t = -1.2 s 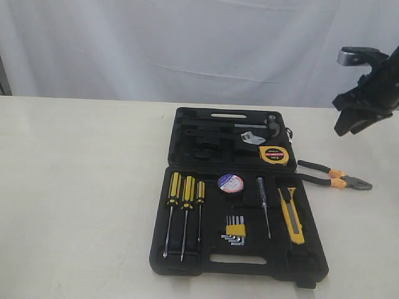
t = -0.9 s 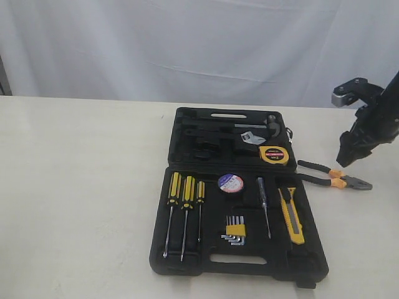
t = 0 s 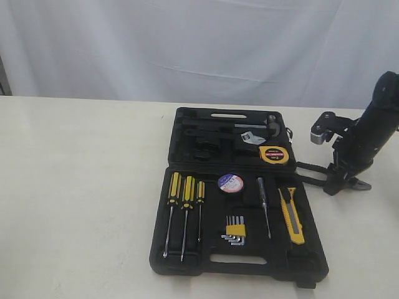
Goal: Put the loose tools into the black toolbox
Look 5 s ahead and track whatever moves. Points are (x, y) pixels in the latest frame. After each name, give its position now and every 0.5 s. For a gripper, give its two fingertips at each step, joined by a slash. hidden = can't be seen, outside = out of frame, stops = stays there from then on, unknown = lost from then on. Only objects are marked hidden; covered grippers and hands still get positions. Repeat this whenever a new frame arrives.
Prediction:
orange and black pliers: (334, 178) (337, 180) (343, 184) (340, 171) (283, 131) (251, 132) (230, 146) (217, 154) hidden (217, 154) (217, 154)
robot's right gripper: (331, 192)/(341, 174) (334, 194)/(344, 177) (342, 198)/(353, 181) (336, 192)/(349, 176) (291, 134)/(306, 117) (235, 104)/(235, 104) (232, 120)/(232, 120) (277, 91)/(277, 91) (254, 160)/(255, 160) (239, 237)/(239, 237) (233, 293)/(239, 257)

